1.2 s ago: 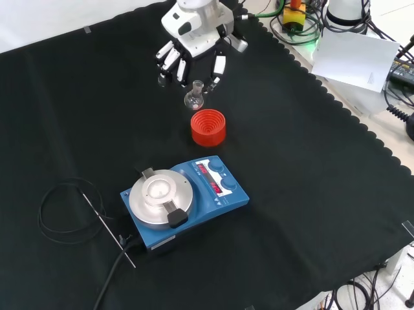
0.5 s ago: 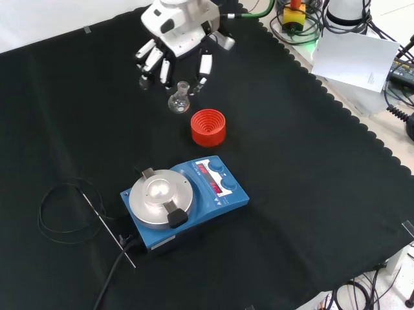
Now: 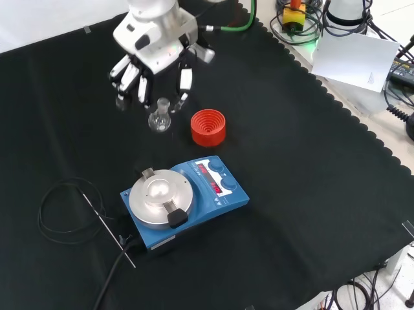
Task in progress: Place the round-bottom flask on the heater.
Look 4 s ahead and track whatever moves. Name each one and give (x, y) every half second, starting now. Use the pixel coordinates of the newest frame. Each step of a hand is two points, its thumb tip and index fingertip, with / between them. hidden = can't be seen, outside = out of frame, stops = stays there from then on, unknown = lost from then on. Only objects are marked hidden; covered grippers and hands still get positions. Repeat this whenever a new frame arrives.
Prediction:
clear glass round-bottom flask: (160, 117) (160, 143) (161, 162) (162, 172) (162, 178) (161, 181) (159, 184) stops
white five-fingered robot hand: (171, 110)/(152, 108) (170, 137)/(150, 137) (172, 155)/(152, 157) (172, 165)/(153, 168) (173, 170)/(154, 174) (172, 171)/(153, 177) (171, 171)/(142, 180) (174, 165)/(129, 179) (179, 160)/(133, 171)

